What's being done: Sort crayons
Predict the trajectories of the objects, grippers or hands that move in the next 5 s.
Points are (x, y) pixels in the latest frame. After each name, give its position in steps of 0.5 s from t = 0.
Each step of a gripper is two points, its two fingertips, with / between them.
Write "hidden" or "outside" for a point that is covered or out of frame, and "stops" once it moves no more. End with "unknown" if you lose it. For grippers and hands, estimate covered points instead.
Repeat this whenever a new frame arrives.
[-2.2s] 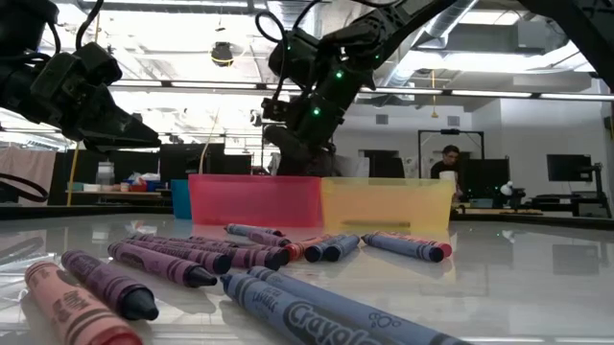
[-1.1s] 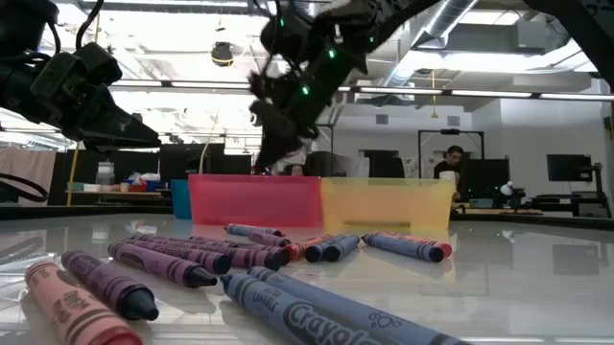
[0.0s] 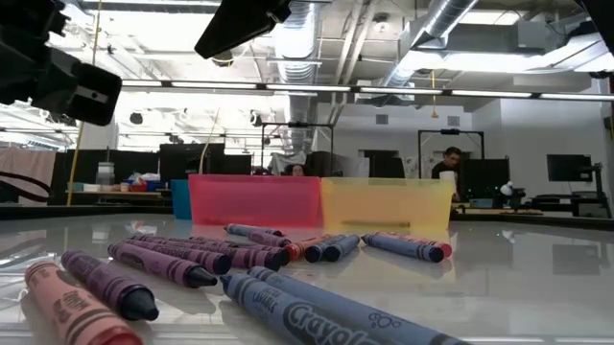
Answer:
robot's left gripper: (79, 83)/(52, 71) (14, 59)/outside outside outside outside outside outside outside (65, 229)/(62, 229) (139, 111)/(137, 111) (156, 15)/(155, 15)
robot's right gripper: (201, 58)/(203, 59) (203, 55)/(204, 56) (203, 55)/(205, 57) (213, 65)/(214, 66) (216, 69)/(218, 70) (217, 69)/(219, 71) (218, 70)/(219, 71) (220, 71)/(221, 73) (239, 55)/(240, 57) (237, 43)/(238, 45) (212, 27)/(215, 29)

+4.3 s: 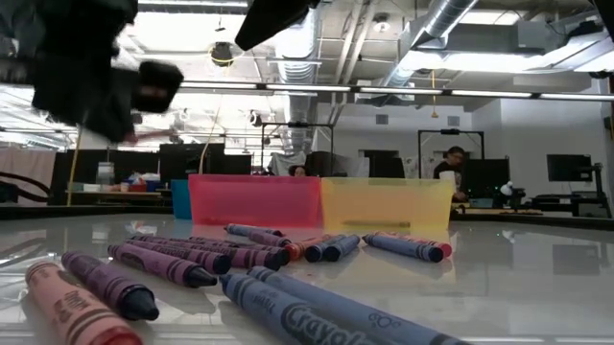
red crayon: (147, 136) hidden hidden hidden hidden hidden hidden hidden (261, 118) (274, 153) (285, 180)
robot's left gripper: (115, 170)/(113, 170) (158, 45)/(157, 45) outside outside outside outside outside (162, 32)/(158, 31) (150, 70)/(145, 68) stops
robot's right gripper: (244, 51)/(245, 53) (219, 32)/(221, 34) outside outside outside outside outside (186, 5)/(187, 5) (257, 101)/(258, 102) (271, 152)/(271, 151) (283, 173)/(284, 173)

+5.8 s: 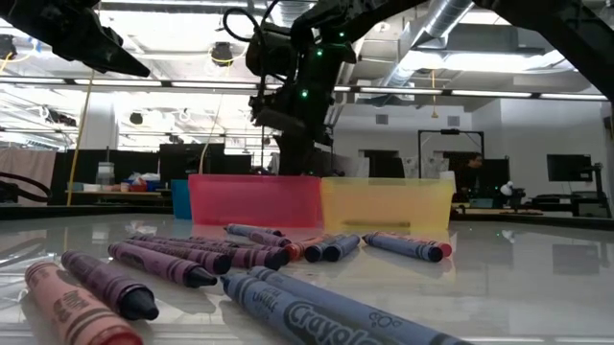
red crayon: (418, 243) (418, 243) (418, 243) (418, 243) (418, 243) (418, 243) (423, 243) (436, 243) (449, 243) (449, 241) (438, 226)
red crayon: (403, 241) (403, 241) (403, 241) (403, 241) (403, 241) (403, 241) (400, 241) (393, 241) (387, 241) stops
robot's left gripper: (151, 72)/(147, 70) (151, 72)/(147, 70) (148, 68)/(142, 64) (165, 86)/(158, 84) (177, 128)/(169, 129) (184, 132)/(177, 133) stops
robot's right gripper: (284, 190)/(285, 190) (278, 190)/(283, 191) (268, 152)/(273, 154) (361, 52)/(362, 57) (421, 113)/(429, 111) (379, 173)/(391, 177) (383, 196)/(396, 204) (382, 258)/(395, 262) (409, 271)/(419, 271) (418, 273)/(418, 273) (403, 247)/(404, 247)

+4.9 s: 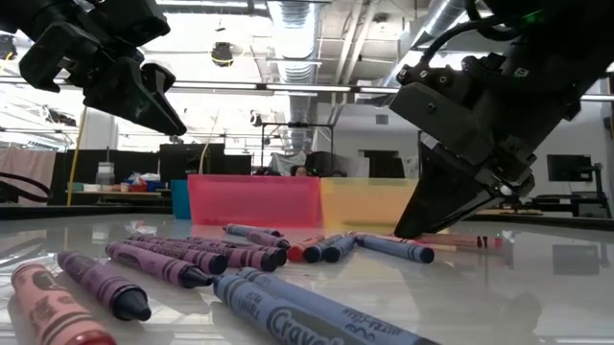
red crayon: (449, 240) (395, 172) (369, 132) (379, 153) hidden hidden hidden hidden hidden hidden hidden
blue crayon: (253, 231) (253, 231) (253, 231) (253, 231) (253, 231) (253, 231) (253, 231) (253, 231) (253, 231) (253, 231) (237, 232)
purple crayon: (269, 240) (269, 240) (269, 240) (269, 240) (269, 240) (269, 240) (269, 240) (269, 240) (269, 240) (269, 240) (249, 239)
robot's left gripper: (185, 132)/(178, 132) (184, 133)/(177, 133) (183, 134)/(176, 134) (182, 135)/(175, 135) (176, 141)/(169, 143) (177, 141)/(170, 142) (177, 141)/(170, 142) (177, 141)/(170, 142) (180, 138)/(173, 138) stops
robot's right gripper: (407, 254)/(408, 254) (372, 193)/(372, 193) (353, 135)/(354, 135) (364, 153)/(364, 153) (375, 199)/(375, 199) (377, 213)/(381, 213) (353, 170)/(358, 171) (319, 121)/(323, 126) (250, 174)/(256, 177) (254, 220)/(260, 221) (251, 221)/(257, 220)

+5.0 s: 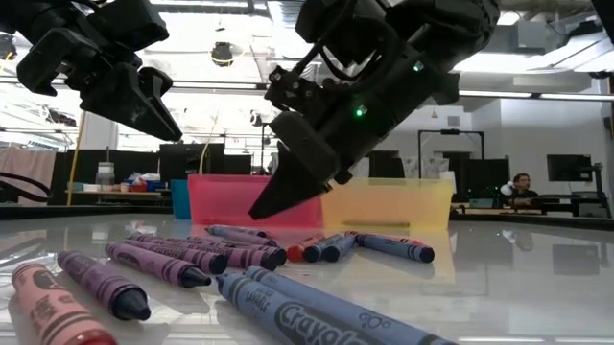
blue crayon: (237, 232) (237, 232) (237, 232) (234, 233) (233, 233) (240, 233) (254, 232) (269, 223) (272, 195) (268, 161) (281, 149)
purple crayon: (249, 239) (237, 238) (238, 238) (239, 239) stops
red crayon: (251, 232) (254, 232) (254, 232) (254, 232) (254, 232) (319, 230) (351, 230) (364, 231) stops
robot's left gripper: (180, 137)/(174, 137) (180, 143)/(173, 144) (184, 154)/(177, 155) (183, 154)/(175, 155) (180, 156)/(172, 156) (180, 156)/(172, 156) (180, 156)/(172, 156) (180, 156)/(172, 157) (178, 157)/(170, 158) stops
robot's right gripper: (251, 221)/(257, 220) (240, 208)/(246, 207) (237, 206)/(243, 205) (212, 227)/(219, 226) (219, 240)/(226, 238) (246, 265)/(252, 263) (258, 265)/(262, 263) (267, 239)/(268, 239) (263, 200)/(263, 200) (250, 154)/(250, 154) (276, 155)/(277, 155)

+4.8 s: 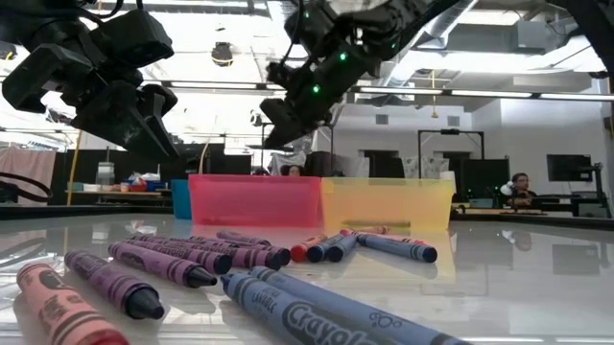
blue crayon: (272, 147) (293, 153) (280, 151) hidden hidden hidden hidden hidden hidden hidden hidden
robot's right gripper: (262, 149)/(262, 148) (288, 158)/(289, 158) (280, 152)/(280, 152) (277, 177)/(277, 177) (275, 181)/(280, 182) (268, 169)/(274, 171) (310, 138)/(311, 141) (336, 171)/(330, 173) (363, 267)/(354, 263) (360, 246)/(353, 243) (351, 228)/(345, 225)

